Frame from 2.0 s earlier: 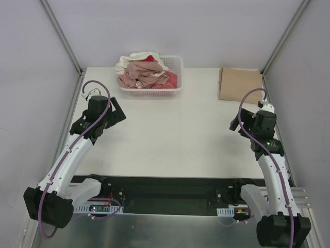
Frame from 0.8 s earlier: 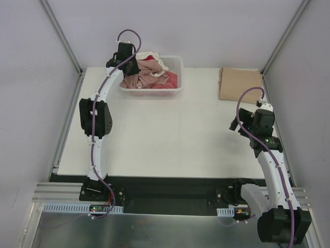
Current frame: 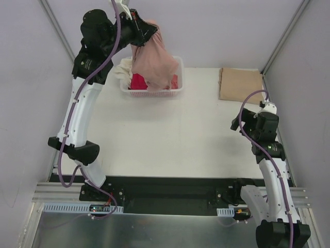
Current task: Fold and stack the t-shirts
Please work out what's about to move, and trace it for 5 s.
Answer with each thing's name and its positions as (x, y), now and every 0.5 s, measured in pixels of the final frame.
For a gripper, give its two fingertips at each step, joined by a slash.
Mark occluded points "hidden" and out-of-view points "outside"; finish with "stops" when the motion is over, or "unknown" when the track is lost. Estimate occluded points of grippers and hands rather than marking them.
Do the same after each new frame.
dusty pink printed t-shirt: (154, 59) (163, 107) (167, 137) (168, 143) (168, 143) (168, 143) (168, 140) (177, 123) (162, 117) (158, 139) (169, 142)
robot's left gripper: (156, 26)/(156, 26) (164, 58)/(164, 59) (140, 119)/(157, 119) (137, 146)/(151, 142) (150, 146)/(152, 145) (148, 140)/(148, 140) (131, 128)/(131, 128) (104, 91)/(104, 91) (59, 71)/(60, 71) (3, 83)/(3, 84) (116, 64)/(123, 63)
robot's right gripper: (233, 121)/(250, 127) (233, 120)/(250, 126) (226, 124)/(243, 129) (185, 169)/(200, 162) (178, 187)/(191, 176) (177, 196)/(189, 186) (188, 177)/(188, 177) (236, 109)/(236, 109) (282, 88)/(282, 88) (314, 94)/(314, 94) (236, 88)/(239, 88)

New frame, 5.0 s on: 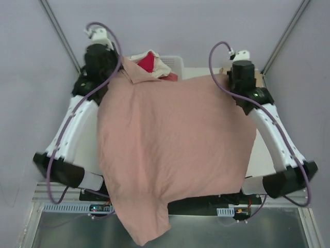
dusty pink printed t-shirt: (169, 142) (176, 147) (176, 147) (175, 146) (170, 143) (170, 139) (170, 139) (173, 137) (175, 135) stops
robot's left gripper: (115, 56)/(118, 56) (115, 95)/(133, 91) (128, 126)/(145, 122) (138, 125)/(154, 120) (126, 119)/(140, 111) (128, 119)/(141, 111) (132, 121)/(147, 115) (136, 133)/(151, 127) (139, 123)/(153, 116) (133, 132)/(148, 126) (127, 187)/(143, 182)
robot's right gripper: (239, 83)/(241, 83) (220, 106)/(238, 105) (215, 125)/(233, 126) (212, 129)/(229, 130) (201, 119)/(217, 119) (199, 104)/(214, 105) (210, 115)/(227, 117) (212, 135)/(229, 138) (218, 133)/(234, 138) (223, 131)/(239, 138) (227, 140)/(243, 149)

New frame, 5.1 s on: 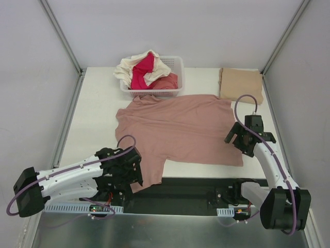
dusty pink printed t-shirt: (175, 135) (175, 135) (175, 134) (175, 134) (178, 130) (185, 120) (175, 126) (158, 145) (179, 146) (175, 143) (175, 145)
robot's left gripper: (127, 189)/(141, 185) (133, 188)/(138, 186) (140, 184)/(140, 184) (140, 175)/(140, 175) (142, 167)/(142, 167) (138, 120)/(139, 120) (83, 83)/(83, 84) (52, 53)/(52, 54) (132, 76)/(133, 76) (144, 90)/(145, 90) (140, 102)/(140, 102)
robot's right gripper: (227, 142)/(243, 151) (232, 144)/(247, 156) (231, 153)/(244, 167) (230, 158)/(240, 169) (236, 163)/(236, 163) (261, 120)/(261, 120) (305, 106)/(305, 106) (317, 104)/(317, 104) (243, 101)/(243, 101) (233, 105)/(233, 105) (237, 110)/(237, 110)

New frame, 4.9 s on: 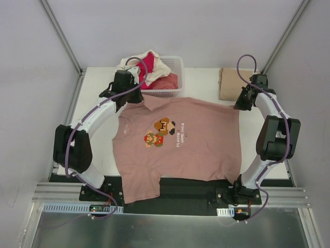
dusty pink printed t-shirt: (175, 144) (175, 150) stops
robot's left gripper: (142, 97)/(143, 97) (134, 118)/(134, 118) (133, 132)/(133, 132) (126, 150)/(135, 145) (124, 135)/(140, 127) (132, 135)/(147, 127) stops
robot's right gripper: (235, 107)/(235, 107) (240, 116)/(240, 117) (241, 127)/(242, 127) (238, 131)/(249, 136) (214, 125)/(231, 129) (156, 146)/(162, 145) (152, 146)/(157, 146) (150, 147)/(153, 146) (152, 146)/(152, 146) (153, 154)/(153, 154) (157, 151)/(157, 151)

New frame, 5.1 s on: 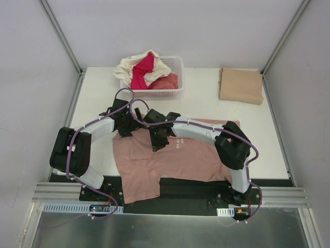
dusty pink printed t-shirt: (175, 152) (175, 152) (175, 152) (175, 151) (172, 144) (170, 139) (168, 135) stops
robot's left gripper: (131, 134)/(146, 127) (131, 134)/(146, 127) (131, 131)/(145, 124) (139, 123)/(153, 117) (133, 120)/(146, 111) (131, 110)/(143, 101) (123, 112)/(137, 104) (124, 171)/(140, 164) (124, 184)/(132, 181) (128, 181)/(128, 181) (132, 177)/(132, 176)
robot's right gripper: (154, 150)/(155, 150) (154, 151)/(164, 149) (186, 134)/(204, 135) (216, 130)/(232, 136) (212, 117)/(227, 123) (209, 110)/(223, 115) (216, 113)/(232, 120) (221, 133)/(237, 140) (221, 135)/(237, 143) (222, 137)/(238, 144) (225, 149)/(241, 159)

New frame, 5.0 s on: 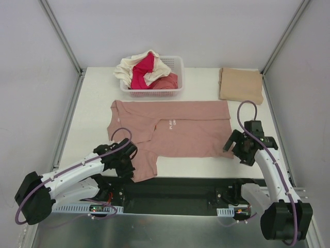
dusty pink printed t-shirt: (168, 134) (168, 134) (168, 134) (169, 134) (172, 134) (174, 128) (174, 124) stops
robot's left gripper: (132, 176)/(133, 176) (133, 173)/(134, 173) (131, 172)/(131, 172) (122, 172)/(122, 171) (130, 159)/(130, 159) (133, 130)/(134, 129) (128, 115)/(128, 115) (128, 107)/(128, 107) (130, 106)/(132, 105) (119, 113)/(135, 106) (120, 136)/(134, 127)
robot's right gripper: (225, 151)/(241, 161) (229, 154)/(236, 161) (229, 155)/(231, 158) (237, 161)/(237, 161) (235, 152)/(235, 152) (237, 134)/(237, 134) (237, 124)/(237, 125) (236, 121)/(236, 121) (234, 117)/(237, 118) (199, 103)/(213, 107) (151, 106)/(160, 108)

